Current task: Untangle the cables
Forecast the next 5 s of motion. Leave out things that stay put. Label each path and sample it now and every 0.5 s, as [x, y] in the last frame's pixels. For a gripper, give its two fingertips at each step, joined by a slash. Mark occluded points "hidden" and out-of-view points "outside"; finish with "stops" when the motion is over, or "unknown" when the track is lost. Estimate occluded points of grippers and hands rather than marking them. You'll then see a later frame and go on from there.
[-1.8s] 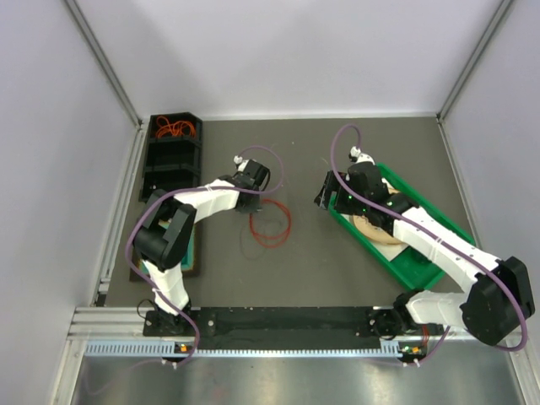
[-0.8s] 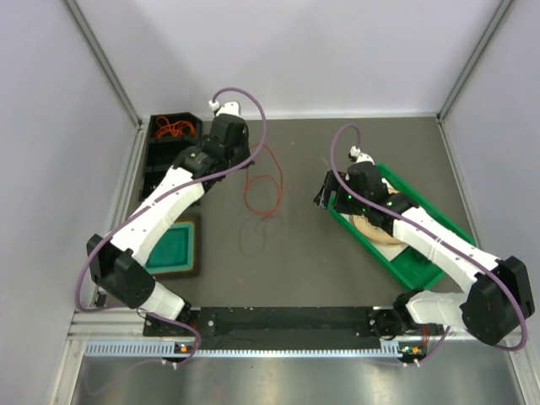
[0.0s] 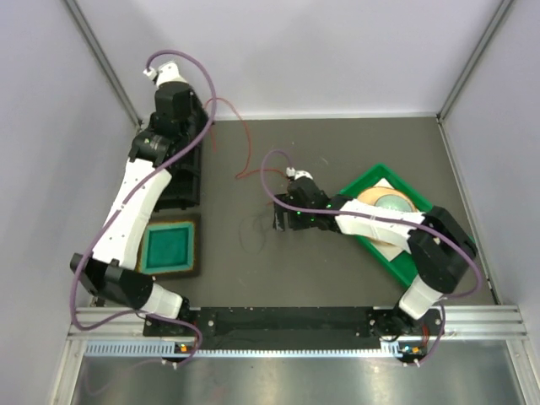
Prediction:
red cable: [249, 152] [247, 158] [245, 164] [242, 162] [248, 171] [258, 186] [260, 191] stops
robot's left gripper: [205, 114]/[205, 114] [195, 135]/[195, 135] [195, 137]/[195, 137] [183, 122]/[183, 122] [230, 150]/[230, 150] [263, 185]/[263, 185] [269, 183]/[277, 183] [275, 188]/[285, 189] [278, 184]/[278, 184] [275, 167]/[275, 167] [270, 180]/[294, 182]
robot's right gripper: [275, 225]/[297, 222] [251, 237]/[264, 232] [264, 237]/[266, 236] [295, 231]/[295, 231] [322, 218]/[323, 218] [323, 219]/[323, 219] [327, 218]/[327, 218] [345, 212]/[345, 212] stops

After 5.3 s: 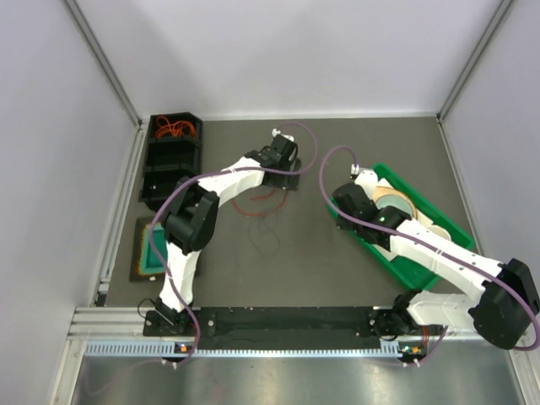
robot's left gripper: [268, 183]/[292, 187] [271, 188]/[287, 192] [276, 188]/[276, 188] [270, 175]/[270, 175] [273, 185]/[274, 185] [272, 186]/[274, 187] [276, 186]/[282, 186] [273, 187]/[279, 188] [276, 185]/[276, 185] [274, 182]/[274, 182] [275, 166]/[275, 166]

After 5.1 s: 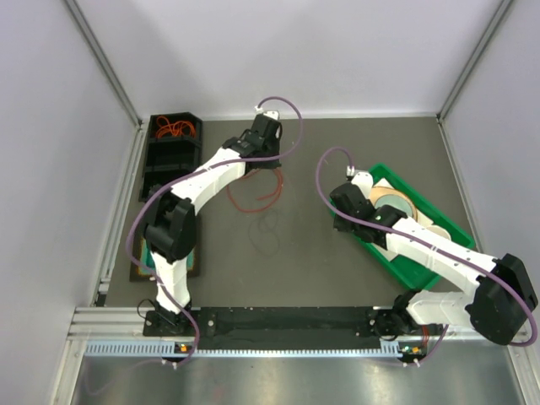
red cable: [256, 189] [256, 189] [256, 189] [256, 189] [256, 189] [252, 185] [250, 183] stops
robot's left gripper: [274, 163]/[274, 163] [262, 163]/[270, 163] [264, 168]/[273, 164] [263, 170]/[271, 165] [263, 169]/[269, 164] [265, 166]/[265, 166] [261, 165]/[261, 165] [267, 158]/[267, 158] [268, 173]/[268, 173] [263, 170]/[266, 169] [261, 171]/[265, 171]

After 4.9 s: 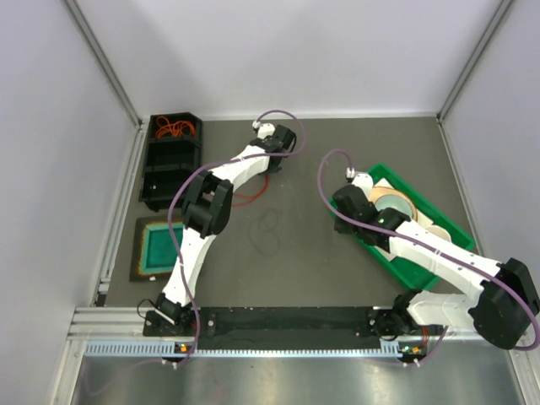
red cable: [247, 183] [246, 181] [241, 183] [250, 172] [248, 178] [249, 181] [251, 181] [252, 181] [253, 182] [253, 184] [252, 189]
robot's left gripper: [261, 171]/[265, 171] [263, 170]/[263, 170] [263, 171]/[263, 171] [262, 137]/[262, 137] [250, 134]/[250, 134] [267, 169]/[267, 169] [275, 170]/[284, 171] [269, 173]/[285, 174] [273, 179]/[283, 180] [278, 179]/[278, 179] [280, 183]/[280, 183]

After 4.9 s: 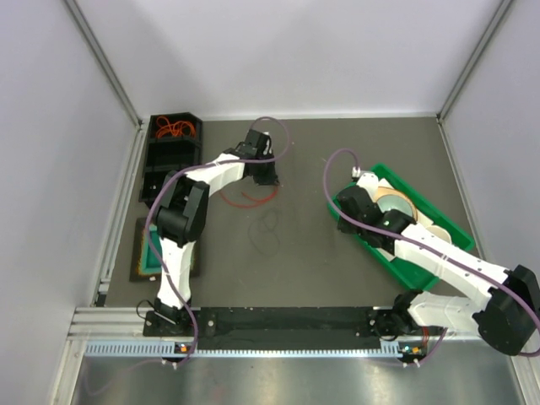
red cable: [251, 191] [260, 179] [273, 166] [274, 165] [273, 170] [273, 171] [273, 171] [273, 171] [271, 171] stops
robot's left gripper: [279, 183]/[279, 183] [282, 164]/[282, 164] [269, 134]/[269, 134] [266, 134]/[266, 134] [259, 142]/[259, 142] [257, 143]/[257, 143] [255, 144]/[255, 144] [253, 145]/[253, 145] [242, 140]/[242, 140] [235, 133]/[235, 133] [236, 134]/[236, 134]
robot's right gripper: [342, 218]/[344, 219] [343, 216]/[347, 217] [335, 214]/[359, 217] [335, 212]/[353, 213] [313, 175]/[322, 176] [305, 177]/[313, 177] [311, 180]/[314, 181] [311, 178]/[312, 178] [309, 169]/[309, 169] [305, 164]/[314, 164] [309, 172]/[310, 172]

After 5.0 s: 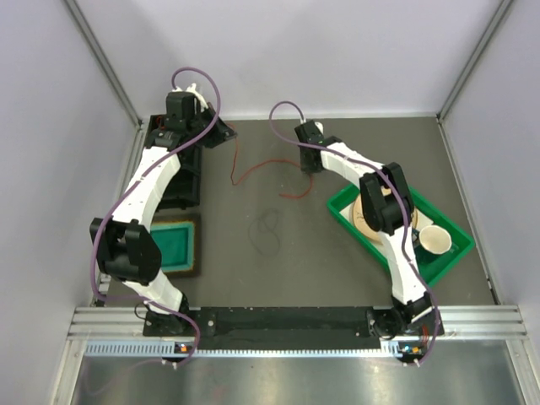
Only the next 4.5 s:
red cable: [268, 169] [268, 168] [256, 165] [211, 151] [168, 139] [172, 149] [180, 159] stops
robot's left gripper: [236, 134]/[236, 134] [233, 135]/[233, 135] [214, 122]/[214, 122] [166, 66]/[166, 66] [130, 23]/[130, 23] [125, 56]/[125, 56] [166, 114]/[166, 114] [181, 130]/[181, 130] [171, 107]/[171, 107] [175, 115]/[175, 115]
robot's right gripper: [309, 172]/[311, 171] [311, 173]/[311, 173] [298, 152]/[298, 152] [304, 171]/[313, 172] [309, 173]/[319, 174] [308, 176]/[316, 177] [308, 179]/[316, 180] [307, 180]/[316, 181] [306, 183]/[314, 185] [304, 185]/[311, 186]

